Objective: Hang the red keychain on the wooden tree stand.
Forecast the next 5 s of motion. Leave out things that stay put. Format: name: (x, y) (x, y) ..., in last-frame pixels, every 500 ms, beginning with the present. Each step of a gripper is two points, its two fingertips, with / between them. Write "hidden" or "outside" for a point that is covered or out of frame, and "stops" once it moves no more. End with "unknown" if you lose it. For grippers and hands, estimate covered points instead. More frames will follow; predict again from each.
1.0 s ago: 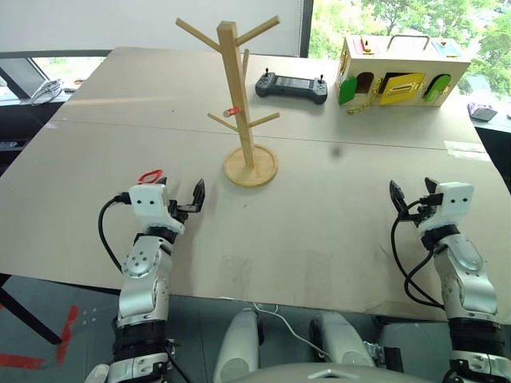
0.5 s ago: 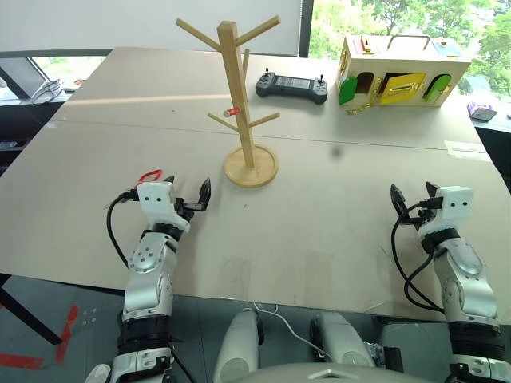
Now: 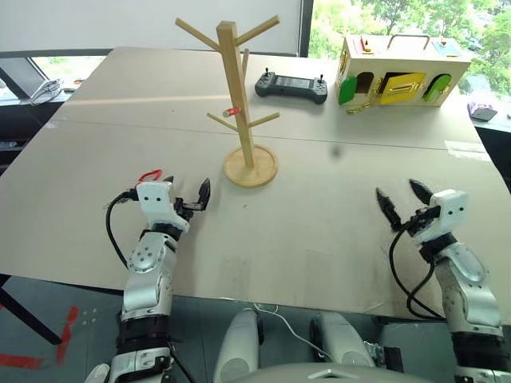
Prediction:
red keychain: (140, 184) (140, 184) (140, 184) (140, 184) (147, 181) (184, 167) (220, 153) (224, 117) (218, 130) (224, 132) (234, 126)
left gripper: (173, 176)/(208, 178) (130, 177)/(167, 182) (118, 182)/(152, 188) (126, 179)/(158, 188) (142, 177)/(166, 185) (179, 166)/(195, 170) (215, 154)/(224, 156) (219, 122)/(227, 122) (214, 132)/(222, 133) (221, 134)/(228, 135) (234, 128)/(240, 130)
right gripper: (376, 188)/(409, 179) (347, 269)/(350, 227) (342, 258)/(348, 218) (342, 251)/(352, 213) (350, 239)/(361, 202) (389, 203)/(396, 165) (428, 168)/(431, 128) (429, 173)/(433, 135) (426, 179)/(430, 141) stops

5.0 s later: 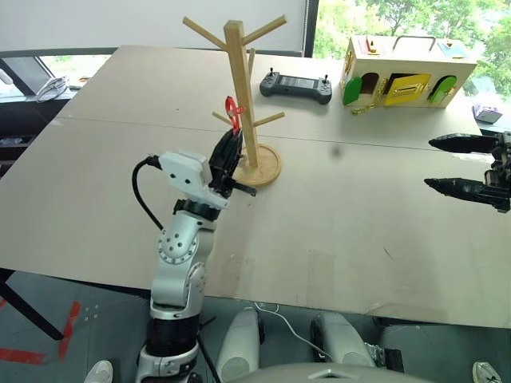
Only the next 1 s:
red keychain: (234, 126) (242, 129) (249, 132)
left gripper: (234, 128)/(240, 130) (230, 127)/(246, 130) (225, 125)/(252, 130)

